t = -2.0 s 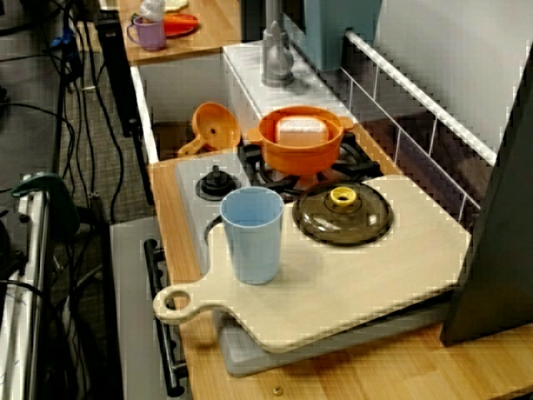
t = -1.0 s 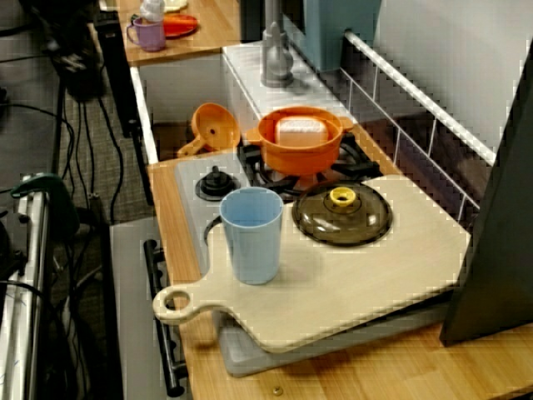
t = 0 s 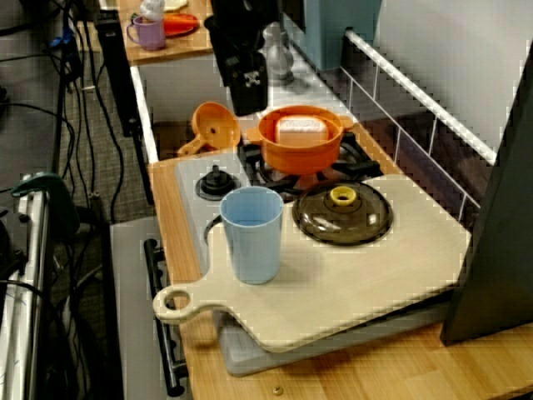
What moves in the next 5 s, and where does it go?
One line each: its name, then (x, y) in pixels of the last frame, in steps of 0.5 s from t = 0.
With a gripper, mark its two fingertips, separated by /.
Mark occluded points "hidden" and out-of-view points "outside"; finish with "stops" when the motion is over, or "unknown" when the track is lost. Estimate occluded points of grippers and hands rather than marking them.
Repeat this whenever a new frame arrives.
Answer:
black robot gripper: (252, 112)/(234, 86) (285, 151)/(265, 122) (314, 171)/(292, 140) (335, 184)/(312, 154) (351, 194)/(326, 164) (364, 203)/(337, 173) (365, 206)/(334, 177) (348, 216)/(320, 190) (341, 219)/(313, 193) (347, 209)/(316, 180) (354, 207)/(322, 178)

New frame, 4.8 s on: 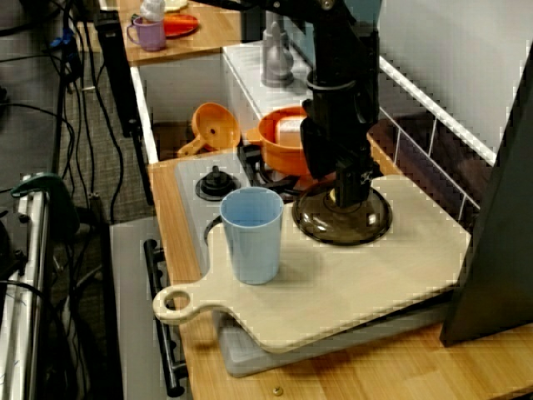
tinted pot lid with yellow knob: (342, 213) (342, 213) (342, 213) (336, 209) (327, 202) (318, 184) (313, 168) (303, 143) (284, 124) (279, 100) (288, 94)
black robot gripper: (352, 205)/(321, 177) (356, 211)/(324, 181) (356, 209)/(332, 187) (350, 204)/(331, 186) (341, 197)/(321, 179) (331, 178)/(311, 161) (326, 162)/(306, 146) (317, 134)/(297, 120) (297, 115)/(278, 102) (291, 92)/(272, 80) (301, 86)/(281, 74)

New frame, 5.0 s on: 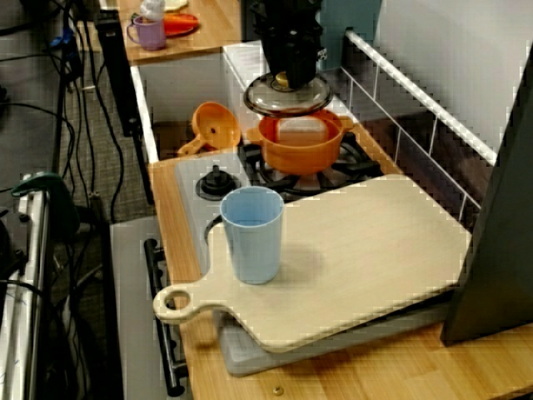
tinted pot lid with yellow knob: (288, 94) (293, 105) (296, 112) (296, 114) (295, 116) (294, 116) (295, 116) (294, 117) (292, 120) stops
black robot gripper: (301, 86)/(281, 74) (306, 97)/(286, 85) (309, 105)/(288, 92) (309, 106)/(288, 94) (308, 108)/(288, 95) (308, 108)/(287, 95) (308, 108)/(287, 95) (308, 109)/(287, 96) (309, 111)/(284, 97) (313, 113)/(282, 95) (310, 115)/(279, 95)

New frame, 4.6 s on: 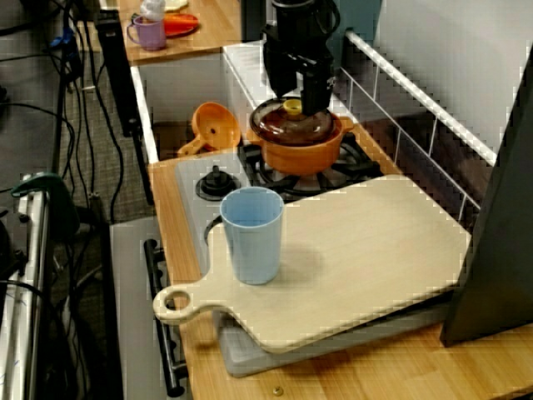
black robot gripper: (315, 113)/(282, 94) (309, 115)/(278, 95) (304, 117)/(273, 96) (298, 119)/(269, 97) (272, 121)/(246, 98) (238, 137)/(216, 111) (214, 153)/(194, 125) (197, 180)/(178, 147) (180, 207)/(162, 170) (169, 234)/(152, 196) (165, 264)/(147, 225)

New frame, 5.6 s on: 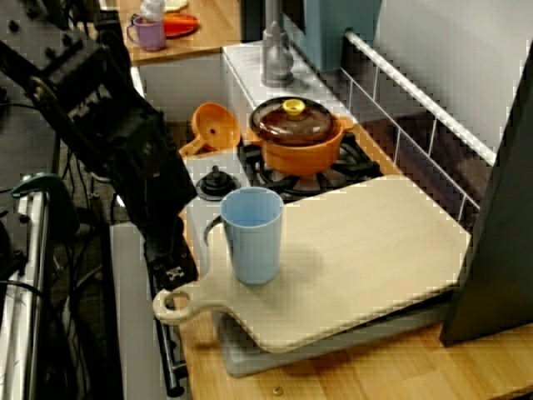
light blue cup: (252, 235) (252, 235) (252, 237) (254, 236) (262, 232) (280, 222) (299, 213) (316, 206) (333, 200) (348, 194) (361, 189)
black robot gripper: (182, 286)/(162, 246) (192, 298)/(171, 257) (202, 312)/(178, 269) (229, 306)/(203, 264) (250, 297)/(222, 257) (268, 285)/(238, 246) (286, 274)/(255, 235) (303, 266)/(271, 228) (319, 261)/(288, 224) (334, 256)/(301, 220) (346, 249)/(313, 215)

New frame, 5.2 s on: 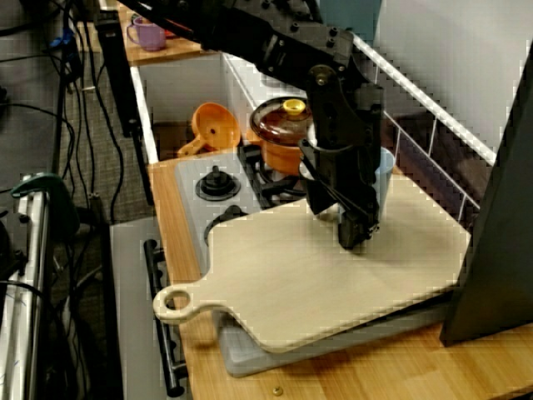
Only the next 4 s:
light blue cup: (366, 188) (373, 179) (376, 172) stops
black robot gripper: (351, 247)/(318, 212) (359, 233)/(325, 200) (363, 223)/(329, 192) (352, 217)/(318, 187) (338, 195)/(301, 165) (335, 166)/(298, 140) (349, 132)/(311, 112) (368, 121)/(328, 102) (375, 137)/(335, 116)

